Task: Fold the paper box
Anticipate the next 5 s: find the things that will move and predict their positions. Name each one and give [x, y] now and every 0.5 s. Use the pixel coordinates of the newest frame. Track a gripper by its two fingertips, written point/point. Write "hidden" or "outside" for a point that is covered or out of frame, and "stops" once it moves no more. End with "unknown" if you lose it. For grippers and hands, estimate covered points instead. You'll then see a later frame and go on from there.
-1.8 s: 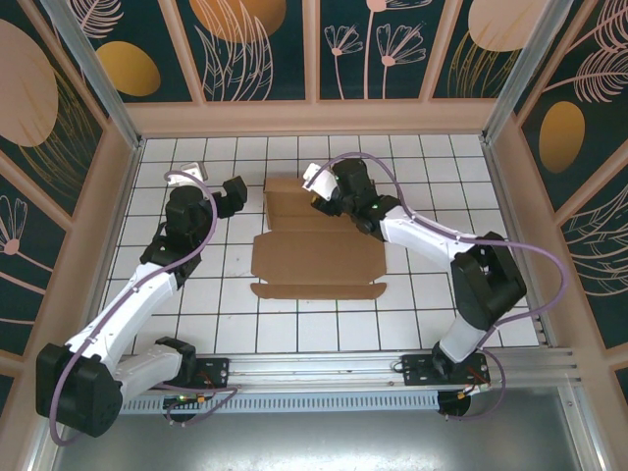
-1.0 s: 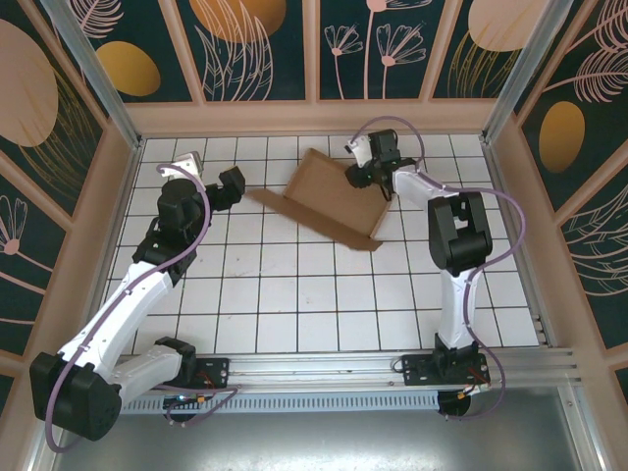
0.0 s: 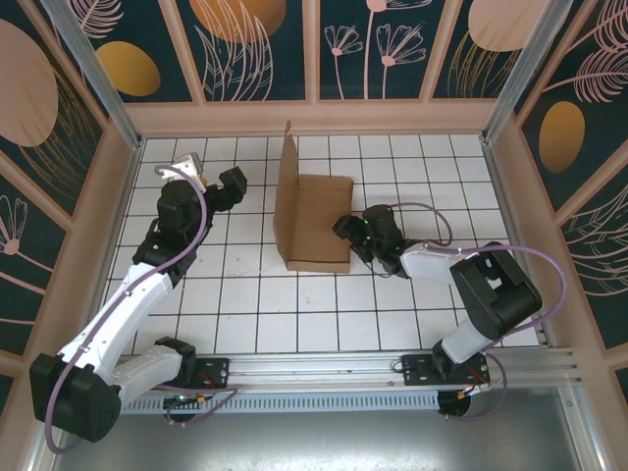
brown cardboard box: [312, 212] [312, 212] [312, 212] [311, 213] [302, 216] [299, 217] [305, 216] [311, 214] stops
robot's left gripper: [205, 179]/[236, 169] [207, 196]/[237, 187] [209, 196]/[239, 189] [213, 199]/[241, 192] [203, 199]/[232, 190] [187, 201]/[219, 189] [178, 201]/[211, 187] [183, 203]/[216, 191] [205, 200]/[235, 196] [219, 203]/[248, 210] [224, 198]/[247, 205]
robot's right gripper: [338, 226]/[353, 241] [352, 184]/[375, 178] [327, 188]/[341, 168] [320, 185]/[326, 174] [341, 201]/[347, 195] [339, 224]/[351, 218] [346, 218]/[348, 217] [359, 228]/[366, 226] [363, 208]/[379, 206] [360, 192]/[372, 182] [376, 173]/[389, 160]

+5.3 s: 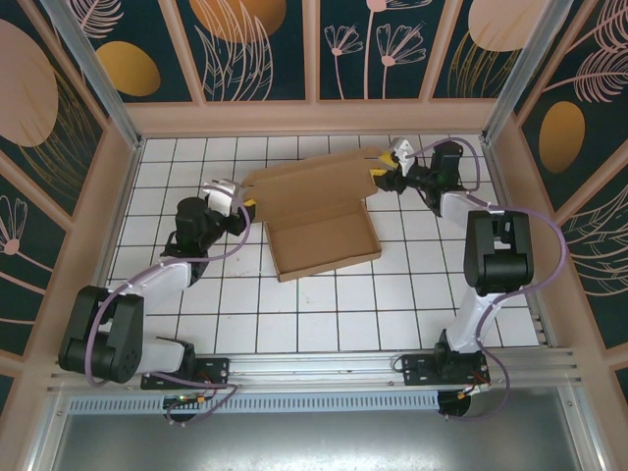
brown cardboard box: [315, 214] [313, 204] [308, 207] [304, 210] [301, 217] [302, 229] [301, 235] stops
robot's left gripper: [232, 192]/[252, 200] [249, 188]/[251, 189] [243, 187]/[245, 188] [248, 192]/[250, 192] [249, 206]/[251, 206] [249, 217]/[250, 217] [246, 234]/[247, 234] [243, 241]/[244, 241] stops
robot's right gripper: [371, 171]/[379, 158] [368, 173]/[368, 173] [354, 179]/[355, 179] [348, 179]/[348, 179] [351, 190]/[351, 190] [355, 202]/[355, 202] [355, 220]/[355, 220] [350, 231]/[363, 231] [359, 234]/[380, 235] [396, 236]/[413, 243] [381, 185]/[383, 185]

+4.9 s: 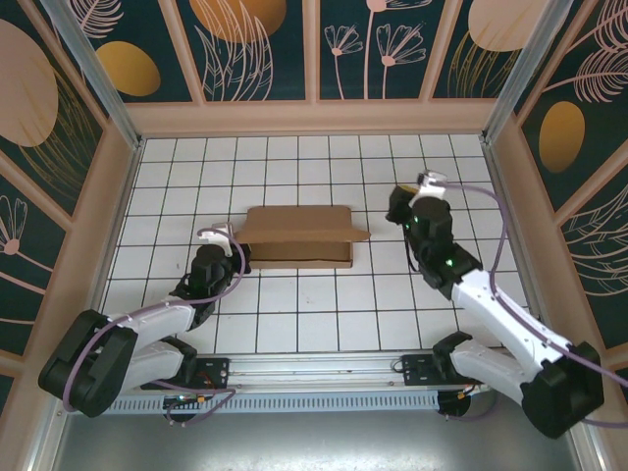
brown cardboard box: [299, 236] [301, 235] [307, 231] [310, 232] [312, 232] [313, 231] [315, 231] [315, 231] [309, 232] [304, 233] [303, 233]
robot's left gripper: [244, 240]/[245, 240] [247, 239]/[249, 239] [232, 248]/[246, 245] [198, 233]/[215, 225] [249, 210]/[265, 209] [263, 229]/[273, 229] [243, 203]/[264, 201] [245, 222]/[268, 221] [255, 222]/[269, 220] [239, 204]/[258, 201] [285, 203]/[297, 202]
robot's right gripper: [400, 187]/[404, 188] [332, 205]/[335, 204] [332, 224]/[335, 224] [334, 228]/[338, 228] [335, 234]/[339, 234] [352, 223]/[352, 223] [365, 215]/[383, 216] [363, 223]/[388, 229] [358, 230]/[370, 234] [357, 235]/[384, 236] [312, 228]/[332, 209]

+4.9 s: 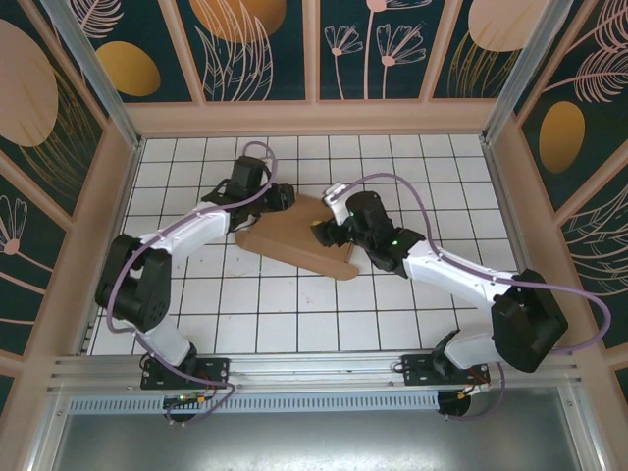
robot's left gripper: [277, 195]/[290, 193] [289, 218]/[300, 217] [290, 218]/[300, 217] [291, 217]/[301, 216] [288, 215]/[300, 214] [278, 200]/[291, 196] [273, 251]/[288, 241] [274, 254]/[292, 241] [268, 253]/[286, 240] [262, 247]/[280, 236] [261, 245]/[279, 234]
robot's right gripper: [317, 222]/[340, 206] [315, 243]/[328, 219] [309, 253]/[320, 227] [311, 257]/[319, 234] [312, 257]/[320, 234] [333, 192]/[350, 182] [329, 190]/[351, 185] [330, 201]/[349, 197] [326, 220]/[340, 219] [324, 224]/[340, 223] [313, 216]/[323, 216]

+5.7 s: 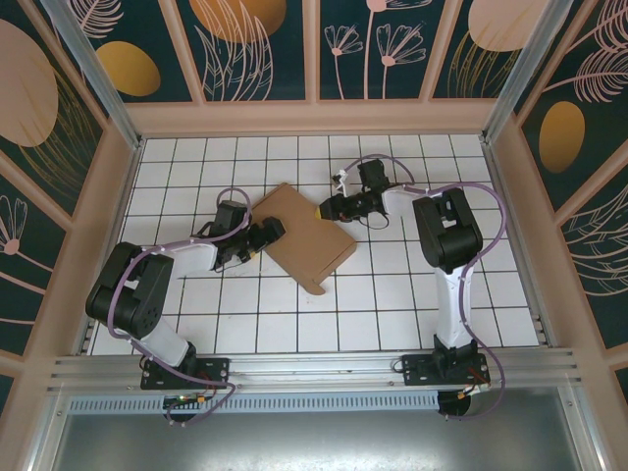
brown cardboard box: [298, 236] [302, 235] [306, 234] [301, 231] [296, 229] [291, 228] [287, 227] [284, 224] [285, 217] [293, 212] [297, 214]
robot's left gripper: [260, 246]/[282, 231] [264, 243]/[285, 226] [267, 244]/[287, 228] [281, 234]/[293, 220] [282, 226]/[288, 216] [269, 227]/[276, 217] [264, 227]/[271, 215] [260, 227]/[266, 214] [259, 225]/[265, 210] [249, 211]/[263, 183] [225, 183]/[248, 166]
robot's right gripper: [318, 216]/[323, 217] [324, 214]/[328, 216] [329, 214]/[331, 215] [328, 214]/[331, 216] [327, 212]/[338, 217] [351, 202]/[370, 202] [300, 234]/[316, 212] [279, 257]/[292, 228] [289, 240]/[296, 222] [305, 219]/[311, 205] [313, 227]/[315, 213]

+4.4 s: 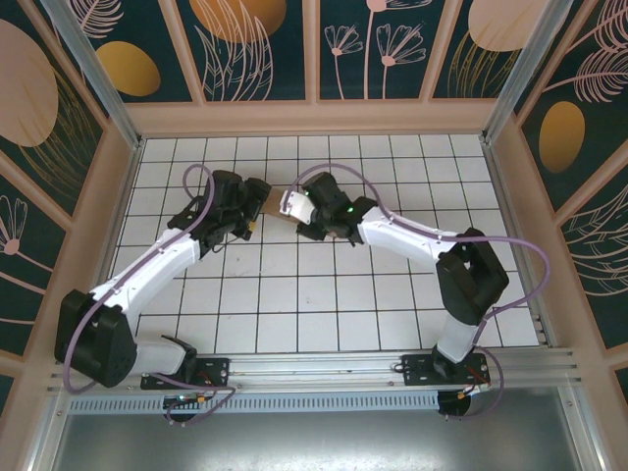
robot's left gripper: [254, 219]/[267, 191] [225, 188]/[248, 169] [246, 180]/[267, 168] [262, 185]/[281, 174] [265, 183]/[283, 173] [264, 182]/[282, 173] [263, 183]/[283, 174] [264, 183]/[283, 174] [264, 183]/[283, 174] [262, 182]/[283, 174] [242, 179]/[268, 170]
robot's right gripper: [302, 225]/[307, 211] [315, 227]/[317, 213] [313, 226]/[314, 212] [310, 218]/[313, 204] [309, 213]/[314, 192] [315, 214]/[326, 183] [331, 165]/[364, 147] [357, 176]/[374, 185] [345, 190]/[356, 200] [337, 193]/[348, 200] [336, 188]/[348, 193]

